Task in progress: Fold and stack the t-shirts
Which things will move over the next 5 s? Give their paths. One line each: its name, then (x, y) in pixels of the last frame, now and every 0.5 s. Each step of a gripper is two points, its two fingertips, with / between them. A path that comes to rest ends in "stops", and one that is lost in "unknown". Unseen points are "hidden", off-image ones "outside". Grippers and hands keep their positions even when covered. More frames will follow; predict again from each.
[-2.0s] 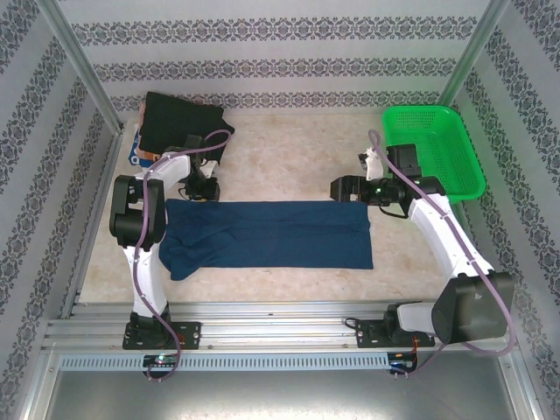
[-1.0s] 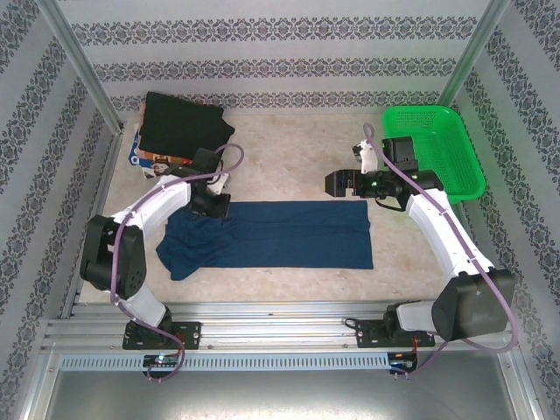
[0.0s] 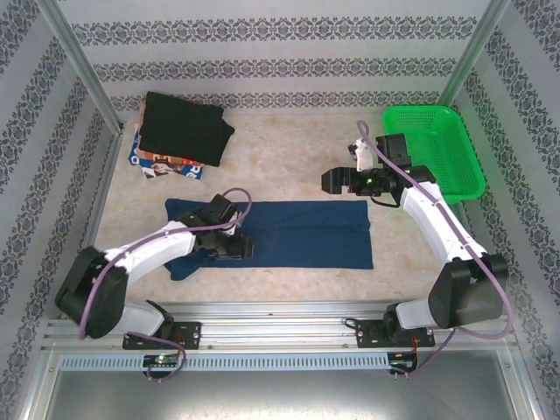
robot's left gripper: (236, 253)/(249, 253) (208, 230)/(227, 223) (208, 225)/(224, 219) (208, 224)/(223, 225) (210, 226)/(221, 228) (209, 234)/(210, 234) (209, 243)/(212, 243) (194, 261)/(200, 260) (163, 258)/(179, 252) (178, 235)/(193, 226) (190, 215)/(202, 208)
robot's right gripper: (322, 183)/(345, 185) (319, 181)/(343, 182) (319, 182)/(342, 183) (319, 184)/(342, 184) (320, 184)/(343, 185) (320, 184)/(343, 185) (319, 182)/(342, 183) (323, 181)/(346, 183) (323, 182)/(346, 184) (337, 202)/(361, 210) (349, 229)/(365, 235)

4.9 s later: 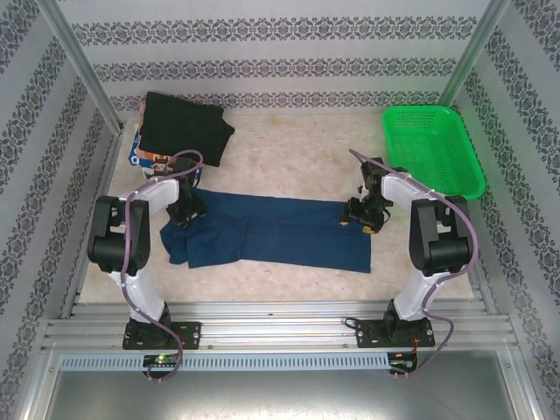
navy blue t-shirt: (261, 231) (276, 223) (285, 218) (289, 215) (293, 213) (293, 213) (292, 210) (291, 208) stops
robot's left gripper: (187, 224)/(200, 216) (207, 186)/(219, 182) (252, 150)/(265, 147) (267, 135)/(280, 125) (238, 101)/(254, 96) (261, 174)/(269, 173) (273, 160)/(282, 159) (268, 145)/(286, 137) (243, 227)/(260, 220) (245, 289)/(259, 283) (254, 287)/(264, 283)
robot's right gripper: (345, 223)/(363, 230) (350, 252)/(364, 257) (333, 275)/(347, 280) (290, 271)/(309, 280) (318, 223)/(341, 235) (318, 237)/(331, 241) (312, 258)/(324, 262) (308, 250)/(328, 256) (326, 278)/(347, 286) (326, 286)/(345, 291) (326, 286)/(343, 291)

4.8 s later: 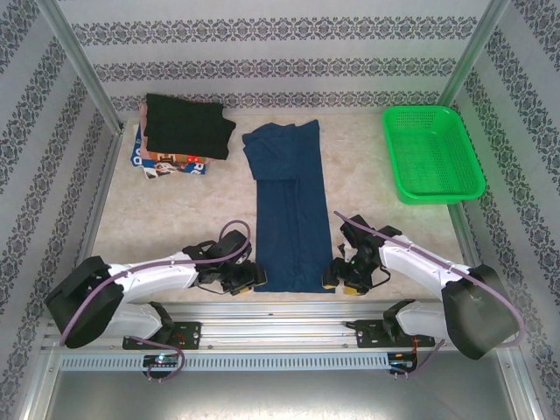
navy blue t-shirt: (290, 207) (289, 204) (289, 201) (288, 188) (287, 179) (287, 176) stops
robot's left gripper: (251, 287)/(264, 282) (260, 287)/(263, 286) (267, 281)/(267, 281) (265, 228)/(265, 228) (257, 194)/(257, 193) (257, 188)/(257, 188) (257, 183)/(257, 183) (259, 179)/(259, 179) (250, 160)/(265, 147) (255, 222)/(270, 212) (260, 225)/(272, 217)
robot's right gripper: (326, 287)/(344, 292) (326, 286)/(338, 290) (330, 285)/(331, 285) (323, 233)/(323, 233) (322, 193)/(323, 193) (322, 183)/(323, 183) (319, 177)/(320, 177) (320, 173)/(320, 173) (325, 151)/(338, 158) (328, 208)/(341, 215) (324, 209)/(335, 216)

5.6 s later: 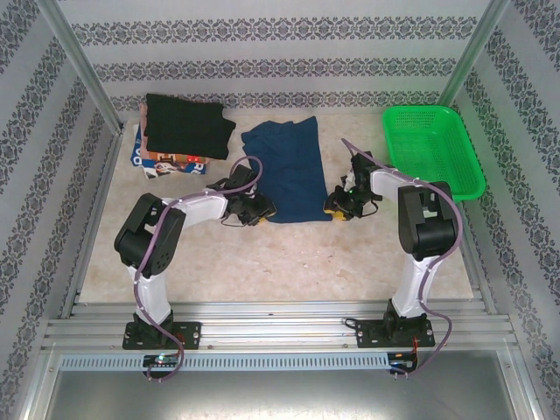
navy blue t-shirt: (287, 171) (285, 190) (283, 208) (281, 200) (281, 195) (283, 190) (284, 187) (283, 186) (287, 185) (291, 183) (280, 175)
robot's left gripper: (267, 217)/(273, 213) (265, 218)/(266, 217) (253, 256)/(253, 256) (243, 226)/(243, 226) (250, 187)/(250, 187) (251, 175)/(252, 175) (246, 157)/(254, 143) (228, 158)/(243, 143) (247, 196)/(266, 188) (264, 188)/(273, 186) (254, 165)/(255, 165)
robot's right gripper: (325, 212)/(332, 216) (325, 213)/(325, 213) (322, 251)/(322, 251) (313, 210)/(314, 210) (313, 176)/(314, 176) (316, 166)/(317, 166) (314, 134)/(322, 143) (321, 138)/(338, 151) (315, 175)/(334, 185) (318, 180)/(336, 189) (321, 180)/(339, 188)

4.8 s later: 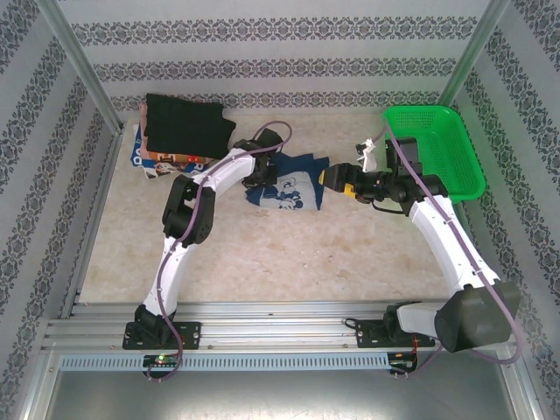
navy blue t-shirt: (288, 182) (267, 165) (247, 148) (233, 153) (222, 162) (232, 150) (241, 128) (233, 116) (212, 119) (196, 122) (194, 121)
robot's left gripper: (262, 184)/(263, 184) (247, 127)/(249, 128) (232, 118)/(233, 119) (230, 150)/(231, 150) (196, 159)/(197, 159) (221, 141)/(222, 141) (233, 108)/(234, 108) (221, 106)/(222, 106) (194, 99)/(195, 99) (168, 124)/(176, 124) (136, 109)/(164, 101)
robot's right gripper: (320, 180)/(338, 189) (321, 177)/(339, 186) (322, 175)/(339, 184) (322, 177)/(340, 185) (311, 188)/(329, 197) (307, 191)/(325, 200) (311, 188)/(329, 198) (312, 186)/(330, 197) (311, 184)/(329, 195) (307, 182)/(325, 193) (300, 182)/(319, 192)

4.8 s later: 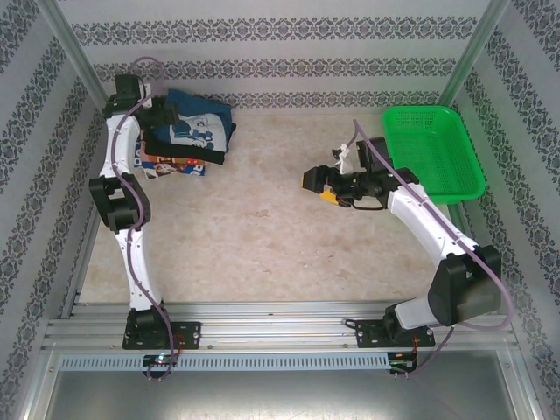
robot's left gripper: (144, 122)/(171, 117) (132, 98)/(160, 87) (196, 113)/(198, 112) (207, 125)/(210, 123) (208, 101)/(211, 96) (198, 99)/(204, 86) (115, 70)/(131, 46) (135, 229)/(161, 212) (150, 219)/(179, 211) (159, 198)/(188, 195) (159, 197)/(188, 195)
robot's right gripper: (301, 185)/(320, 196) (300, 182)/(320, 192) (301, 183)/(320, 193) (306, 182)/(325, 193) (310, 184)/(329, 195) (311, 184)/(330, 196) (336, 181)/(357, 191) (381, 212)/(411, 221) (364, 200)/(394, 203) (366, 192)/(395, 195) (365, 190)/(395, 192)

